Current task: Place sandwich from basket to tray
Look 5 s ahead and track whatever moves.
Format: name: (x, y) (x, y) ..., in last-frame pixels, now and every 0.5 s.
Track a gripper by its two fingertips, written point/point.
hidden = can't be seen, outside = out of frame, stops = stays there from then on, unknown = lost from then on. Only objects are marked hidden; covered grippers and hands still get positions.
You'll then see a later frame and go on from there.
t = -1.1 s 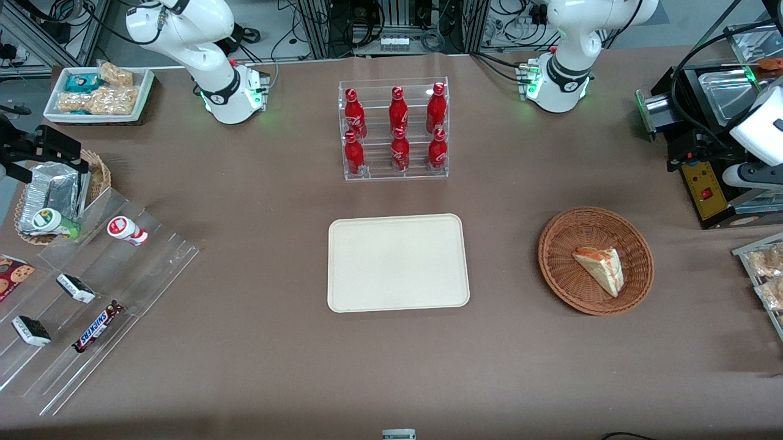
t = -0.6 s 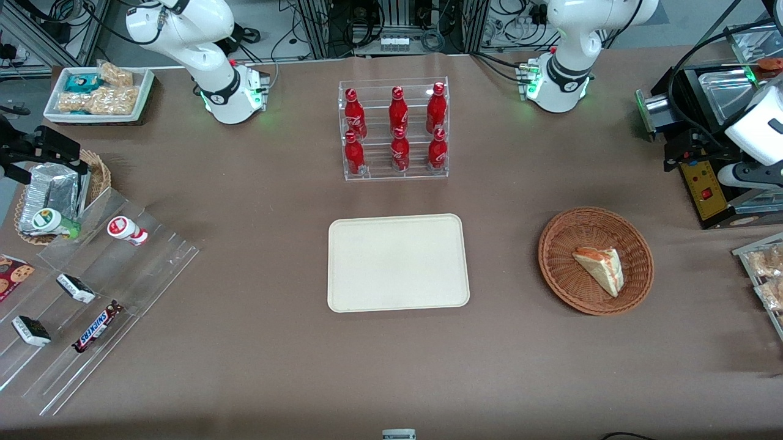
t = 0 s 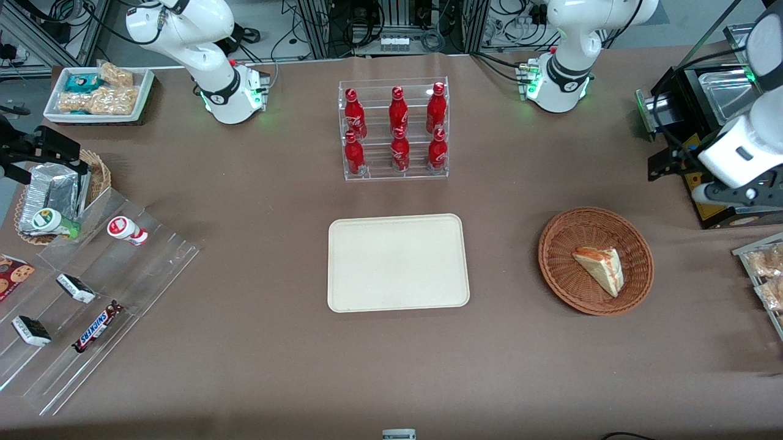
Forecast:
wrapped triangular sandwich: (601, 268) (601, 268) (601, 268) (598, 268) (595, 268) (575, 267) (486, 268) (419, 273) (400, 268) (395, 266) (394, 265)
gripper: (651, 177)/(700, 181) (620, 214)/(661, 218) (593, 244)/(627, 240) (598, 271)/(623, 251) (598, 272)/(612, 256) (580, 265)/(588, 259) (483, 257)/(488, 255) (411, 264)/(416, 263) (392, 254)/(403, 253) (380, 251)/(416, 248) (469, 265)/(507, 256)

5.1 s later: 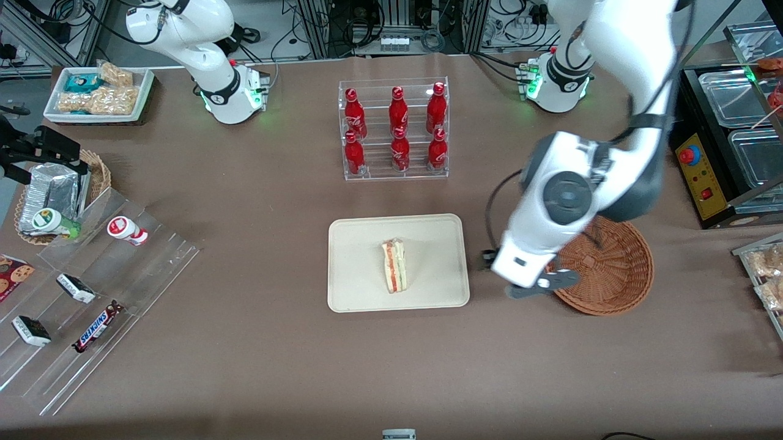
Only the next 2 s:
gripper: (488, 267)/(527, 258) (596, 248)/(640, 245) (631, 213)/(677, 208) (631, 196)/(677, 191) (634, 197)/(680, 191)

